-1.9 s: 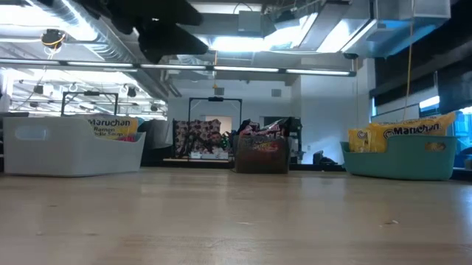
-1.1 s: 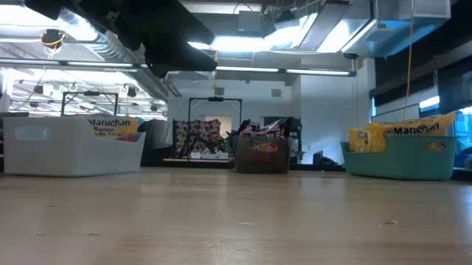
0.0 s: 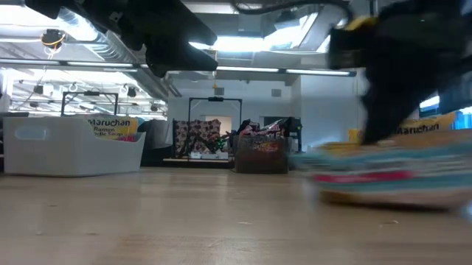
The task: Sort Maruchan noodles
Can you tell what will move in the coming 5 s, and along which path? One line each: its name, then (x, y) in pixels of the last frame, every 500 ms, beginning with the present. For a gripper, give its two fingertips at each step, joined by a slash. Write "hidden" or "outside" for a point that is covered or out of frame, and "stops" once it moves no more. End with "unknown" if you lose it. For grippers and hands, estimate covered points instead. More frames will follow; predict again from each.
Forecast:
blue-edged beef ramen packet: (395, 173) (354, 169) (354, 169) (352, 170) (345, 174) stops
robot's left gripper: (217, 66)/(215, 42) (239, 82)/(241, 61) (302, 95)/(317, 82) (286, 149)/(299, 155) (253, 95)/(261, 90) (274, 143)/(284, 147) (259, 174)/(268, 183) (240, 145)/(242, 149) (276, 155)/(285, 160) (261, 172)/(268, 181) (287, 144)/(297, 145)
robot's right gripper: (375, 157)/(371, 160) (366, 129)/(362, 132) (374, 152)/(375, 163) (353, 137)/(356, 152) (339, 130)/(346, 149) (374, 147)/(379, 181) (393, 143)/(397, 185) (461, 135)/(462, 192) (387, 121)/(397, 170) (389, 142)/(411, 190) (379, 148)/(398, 199)

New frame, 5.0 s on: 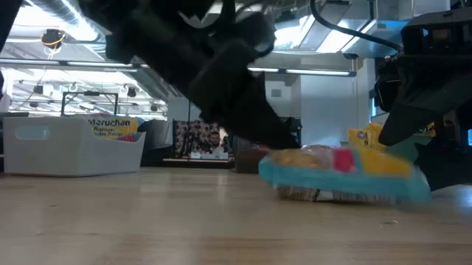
blue-edged beef ramen packet: (344, 174) (335, 166) (334, 164) (332, 156) (327, 111) (314, 89) (306, 74) (289, 64) (281, 74) (269, 65) (265, 43)
robot's left gripper: (287, 144)/(297, 145) (273, 170)/(281, 176) (274, 168)/(284, 174) (268, 160)/(274, 163) (243, 66)/(242, 46) (251, 62)/(252, 43) (268, 52)/(271, 19) (278, 76)/(280, 45) (271, 78)/(271, 57) (259, 71)/(259, 51) (255, 16)/outside
robot's right gripper: (379, 148)/(398, 199) (369, 141)/(388, 192) (330, 143)/(352, 192) (325, 152)/(330, 170) (325, 102)/(324, 111) (321, 74)/(316, 79) (322, 72)/(316, 77) (297, 59)/(293, 64) (352, 45)/(330, 64) (389, 82)/(363, 100) (346, 30)/(331, 61)

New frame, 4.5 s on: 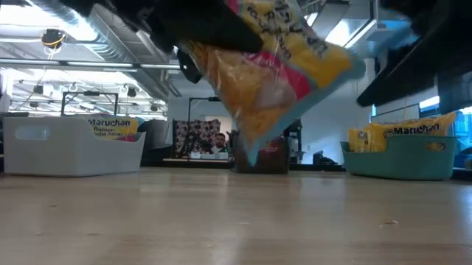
blue-edged beef ramen packet: (269, 65) (265, 43) (262, 22) (258, 0) (256, 0) (254, 0) (237, 4) (237, 37) (237, 39) (237, 41) (225, 46)
robot's left gripper: (259, 71)/(259, 51) (255, 16)/outside outside outside outside outside outside outside (243, 30)/(249, 0) (239, 49)/(243, 28) (235, 45)/(235, 35)
robot's right gripper: (389, 82)/(363, 100) (346, 30)/(331, 61) outside/(285, 25) outside/(267, 5) outside outside (260, 4)/(259, 13) (258, 57)/(258, 63) (259, 57)/(259, 63) (259, 58)/(259, 64) (260, 50)/(259, 64)

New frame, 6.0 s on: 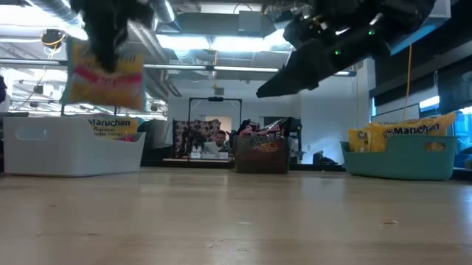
blue-edged beef ramen packet: (104, 77) (100, 99) (96, 121) (93, 138) stops
blue-edged beef ramen packet: hidden hidden hidden hidden hidden hidden hidden (174, 162) (178, 163) (185, 164) (193, 165)
white plastic basket: (74, 146) (78, 146) (82, 147) stops
yellow and pink ramen packet: (104, 141) (108, 142) (112, 142) stops
robot's left gripper: (113, 70)/(112, 69) (97, 123)/(94, 121) (99, 136)/(95, 136) (121, 109)/(118, 111) (151, 84)/(155, 87) (122, 130)/(129, 134) (110, 151)/(114, 154) (158, 154)/(162, 156) (187, 157)/(189, 157) (195, 130)/(196, 130) (87, 125)/(84, 125)
robot's right gripper: (257, 91)/(257, 95) (259, 97)/(258, 100) (260, 98)/(259, 102) (261, 100)/(259, 103) (262, 101)/(260, 104) (263, 103)/(261, 106) (265, 106)/(263, 109) (270, 113)/(267, 115) stops

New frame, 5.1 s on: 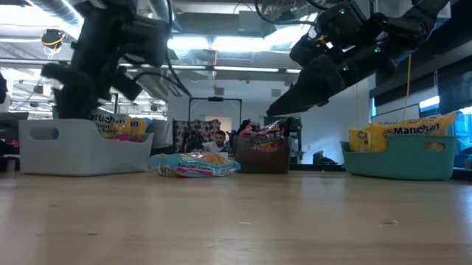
blue-edged beef ramen packet: (93, 138) (92, 136) (112, 136) (117, 135) (117, 135) (102, 136) (99, 136) stops
blue-edged beef ramen packet: (194, 165) (194, 165) (203, 165) stops
white plastic basket: (86, 147) (91, 147) (122, 147) (130, 147) (130, 147) (114, 147) (111, 147) stops
teal plastic basket: (399, 158) (399, 158) (399, 158) (399, 158) (399, 158) (399, 158) (399, 158) (399, 158) (384, 155) (368, 157) (418, 157)
yellow and pink ramen packet: (116, 142) (111, 141) (112, 140) (113, 140) (112, 140) (94, 140) (91, 140) stops
yellow chicken ramen packet: (412, 144) (412, 144) (412, 144) (412, 144) (412, 144) (412, 144) (412, 144) (412, 144) (389, 143) (378, 144) (427, 143)
yellow chicken ramen packet: (381, 149) (381, 149) (381, 149) (381, 149) (381, 149) (381, 149) (381, 149) (381, 149) (368, 148) (353, 149) (396, 148)
robot's left gripper: (73, 133)/(69, 133) (117, 153)/(115, 150) (170, 135)/(169, 134) (193, 125)/(192, 124) (191, 116)/(189, 112) (173, 138)/(171, 137) (174, 138)/(172, 137) (174, 138)/(173, 137) (178, 134)/(177, 133) stops
robot's right gripper: (268, 109)/(267, 113) (268, 110)/(267, 114) (269, 96)/(269, 101) (266, 78)/(269, 85) (290, 93)/(290, 98) (390, 118)/(386, 122) (407, 142)/(405, 138) (406, 159)/(402, 154) (372, 150)/(372, 150) (362, 153)/(362, 153) (414, 157)/(414, 157)

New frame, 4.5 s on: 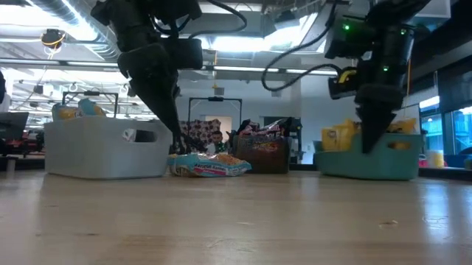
blue-edged beef ramen packet: (96, 136) (96, 136) (96, 136) (96, 136) (85, 136) (66, 136) (52, 135) stops
blue-edged beef ramen packet: (206, 165) (206, 165) (206, 165) (206, 165) (206, 165) (206, 165) (206, 165) (215, 166) (204, 169) (168, 171) (174, 171)
white plastic basket: (108, 147) (108, 147) (108, 147) (108, 147) (94, 147) (72, 146) (55, 146) stops
teal plastic basket: (368, 157) (418, 157) (439, 157) stops
yellow and pink ramen packet: (87, 140) (87, 140) (87, 140) (87, 140) (84, 140) (78, 140) (74, 141) (74, 141) (74, 141) (74, 141) hidden
yellow chicken ramen packet: (378, 144) (427, 143) (446, 142) stops
yellow chicken ramen packet: (353, 149) (396, 148) (411, 148) stops
robot's left gripper: (178, 132)/(177, 131) (177, 131)/(175, 130) (177, 131)/(175, 129) (170, 106)/(169, 104) (180, 131)/(185, 133) (118, 127)/(118, 130) (188, 97)/(193, 99) (203, 158)/(208, 161) (211, 163)/(209, 168) (176, 56)/(169, 52) (154, 162)/(147, 169)
robot's right gripper: (362, 153)/(362, 153) (414, 157)/(414, 157) (442, 158)/(442, 158) (431, 118)/(429, 120) (324, 85)/(326, 90) (332, 103)/(333, 106) (286, 89)/(290, 94) (277, 128)/(281, 126) (292, 120)/(291, 123) (242, 88)/(249, 107) (202, 127)/(216, 154)

